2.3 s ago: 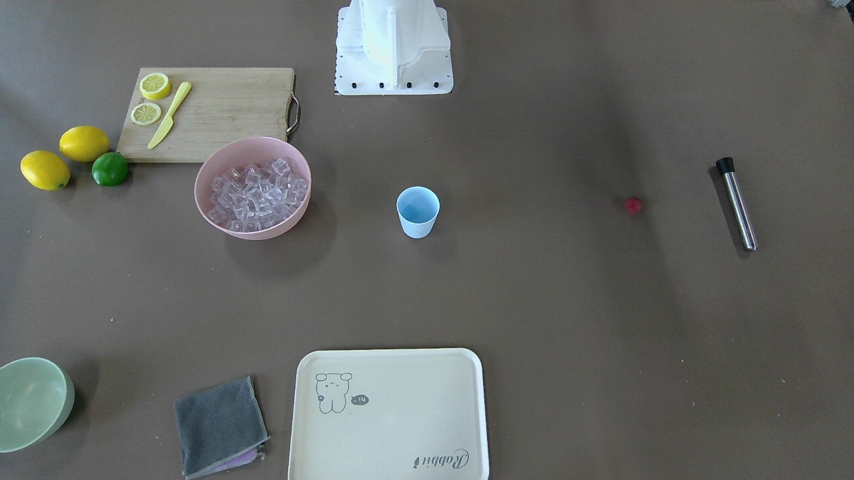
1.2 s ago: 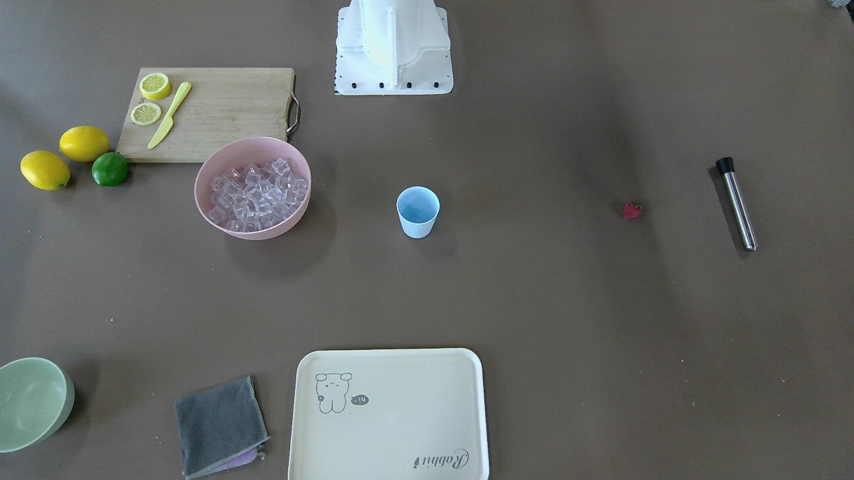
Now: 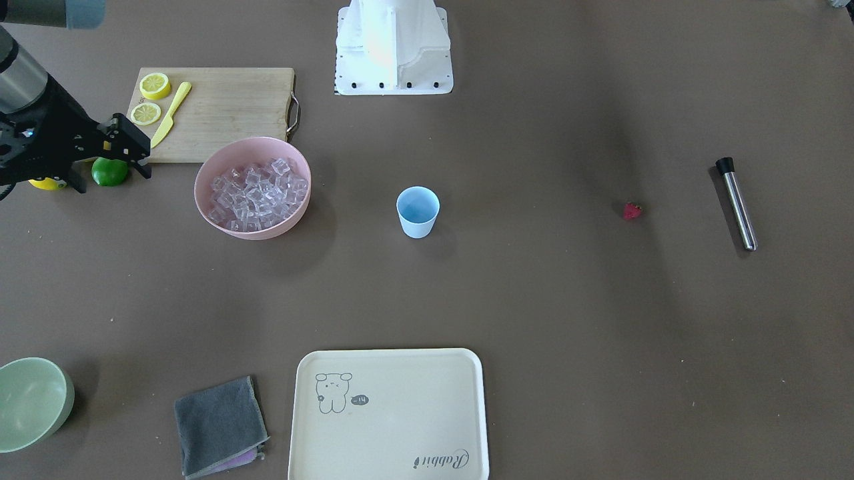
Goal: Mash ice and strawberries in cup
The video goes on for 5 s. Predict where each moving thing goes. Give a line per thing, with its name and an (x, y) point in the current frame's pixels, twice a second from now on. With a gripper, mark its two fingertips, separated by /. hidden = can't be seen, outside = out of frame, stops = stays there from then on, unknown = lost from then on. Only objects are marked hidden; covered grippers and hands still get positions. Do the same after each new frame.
clear ice cube: (279, 167) (279, 167) (279, 167) (279, 167) (279, 167) (279, 167) (279, 167) (278, 167) (277, 168) (276, 168) (298, 172)
robot's right gripper: (146, 175)/(87, 189) (239, 171)/(185, 175) (280, 163)/(235, 155) (287, 162)/(248, 151) (290, 162)/(258, 152) (292, 163)/(260, 152) (292, 166)/(263, 157) (292, 168)/(264, 159) (291, 171)/(264, 162) (286, 171)/(269, 165) (280, 172)/(270, 169)

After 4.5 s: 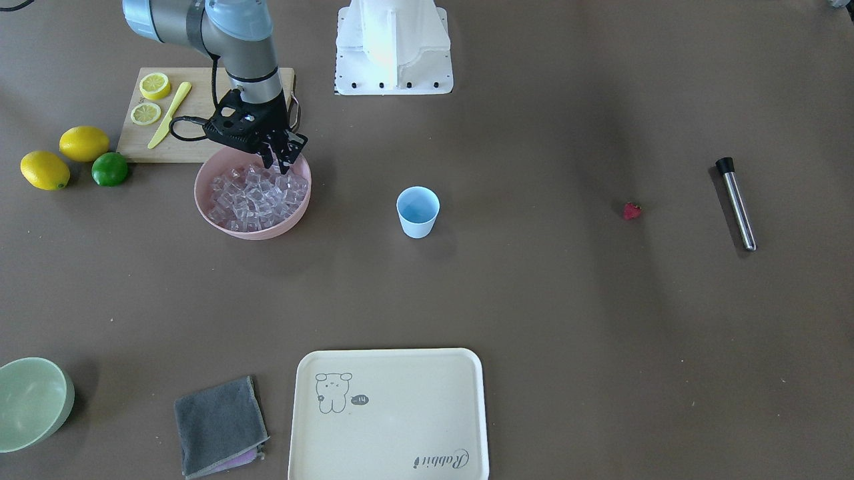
clear ice cube: (276, 168) (300, 173) (323, 178) (346, 183) (372, 191) (391, 194) (409, 195) hidden hidden hidden hidden
robot's right gripper: (286, 171)/(269, 166) (280, 172)/(269, 169) (285, 176)/(274, 173) (350, 185)/(338, 182) (402, 201)/(389, 199) (419, 203)/(407, 200) (421, 199)/(409, 196) (424, 201)/(403, 196) (409, 200)/(377, 193) (324, 197)/(293, 194) (292, 190)/(261, 192)

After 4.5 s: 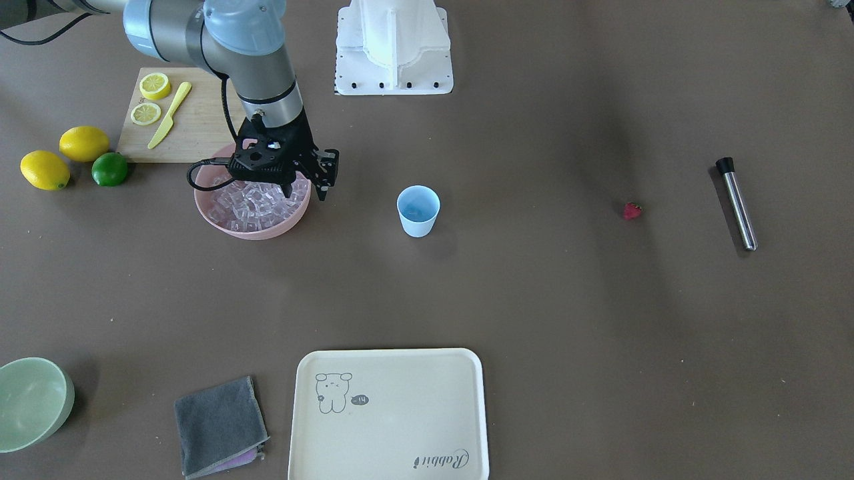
robot's right gripper: (320, 196)/(288, 194) (292, 190)/(260, 191) (290, 195)/(262, 196) (288, 198)/(261, 199) (286, 198)/(260, 198) (286, 197)/(264, 198) (283, 197)/(269, 198) (281, 194)/(266, 194) (290, 190)/(266, 191) (291, 194)/(264, 201) (295, 193)/(265, 209)

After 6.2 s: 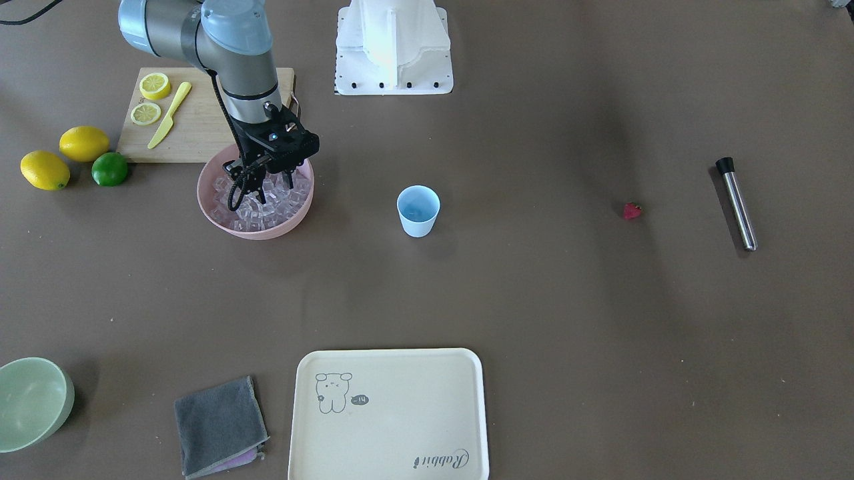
clear ice cube: (278, 195) (279, 193) (279, 192) (280, 191) (288, 188) (339, 183) (391, 177) (412, 179) (418, 186) hidden hidden
robot's right gripper: (288, 187)/(263, 201) (287, 187)/(269, 198) (286, 188)/(271, 196) (282, 191)/(272, 197) (286, 186)/(275, 191) (332, 178)/(320, 183) (399, 173)/(386, 176) (423, 179)/(411, 181) (425, 184)/(413, 187) (425, 187)/(411, 189) (425, 186)/(399, 190)

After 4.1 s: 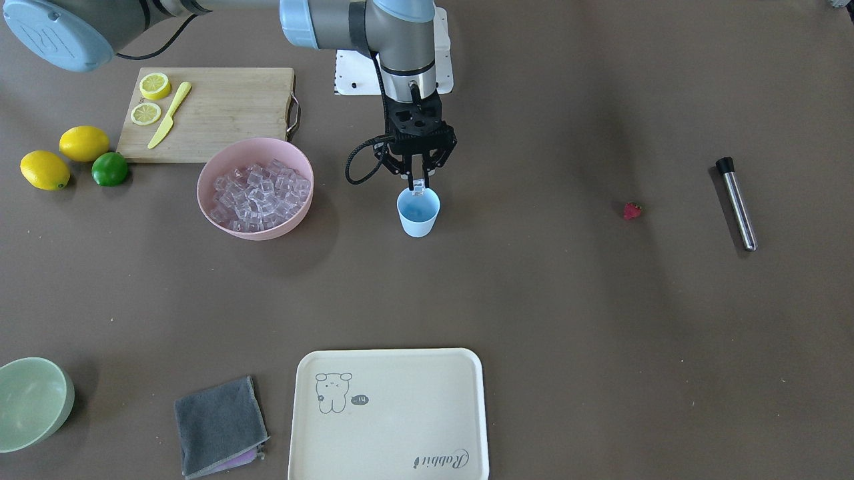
robot's right gripper: (425, 185)/(412, 187) (425, 187)/(410, 190) (415, 184)/(382, 190) (333, 191)/(298, 195) (285, 202)/(243, 199) (271, 213)/(232, 207) (263, 223)/(226, 217) (259, 227)/(230, 222) (255, 225)/(238, 223) stops

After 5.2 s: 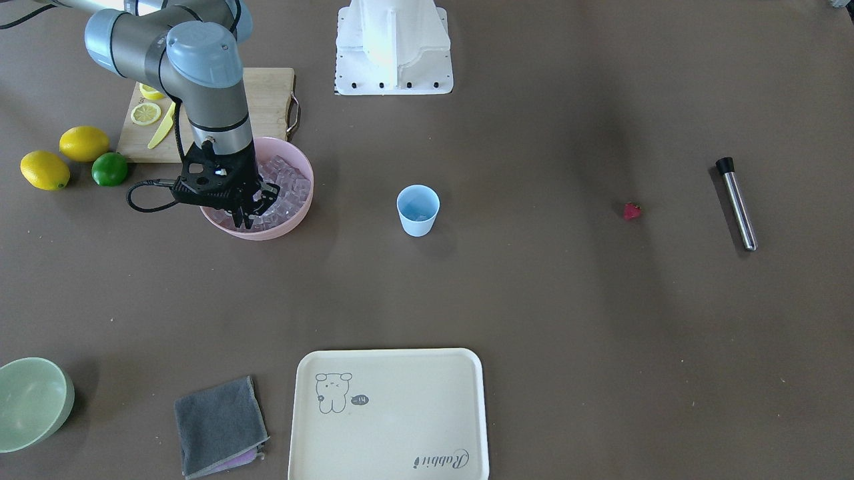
clear ice cube: hidden hidden (255, 177) (255, 177) (255, 177) (254, 177) (255, 175) (257, 172) (296, 173) (364, 176) (415, 185)
robot's right gripper: (250, 225)/(240, 224) (247, 220)/(236, 218) (277, 194)/(241, 193) (287, 174)/(254, 176) (272, 176)/(242, 177) (264, 177)/(236, 177) (262, 176)/(248, 177) (264, 173)/(250, 174) (294, 168)/(279, 169) (368, 174)/(354, 174) (427, 182)/(413, 182)

